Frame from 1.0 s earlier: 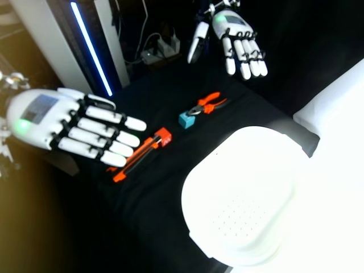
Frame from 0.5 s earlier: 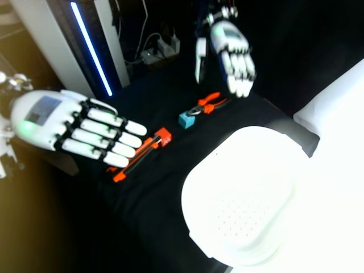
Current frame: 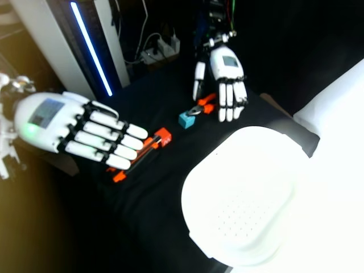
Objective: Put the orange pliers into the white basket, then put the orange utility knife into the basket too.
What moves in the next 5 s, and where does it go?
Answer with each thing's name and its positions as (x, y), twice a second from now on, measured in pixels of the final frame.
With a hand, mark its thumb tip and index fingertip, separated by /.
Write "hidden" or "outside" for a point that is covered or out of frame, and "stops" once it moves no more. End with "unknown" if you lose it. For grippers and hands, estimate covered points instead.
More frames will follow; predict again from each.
orange pliers: (207, 105) (209, 93) (232, 98) (241, 132) (244, 169) (247, 170) stops
orange utility knife: (135, 158) (135, 158) (135, 158) (135, 158) (135, 158) (135, 158) (133, 151) (127, 135) (169, 140) (207, 185) (246, 201)
left robot hand: (117, 116)/(146, 135) (117, 119)/(147, 136) (119, 121)/(148, 136) (121, 122)/(151, 137) (123, 124)/(152, 137) (128, 127)/(159, 141) (138, 131)/(168, 139) (142, 129)/(163, 118) (192, 130)/(221, 129) (219, 169)/(237, 167) (233, 140)/(256, 144)
right robot hand: (195, 99)/(222, 120) (195, 94)/(220, 100) (221, 113)/(246, 114) (230, 131)/(253, 149) (233, 141)/(267, 171) (226, 106)/(269, 124) (226, 75)/(256, 87) (229, 69)/(259, 84) (222, 67)/(252, 81) (222, 66)/(254, 80) (225, 65)/(254, 78)

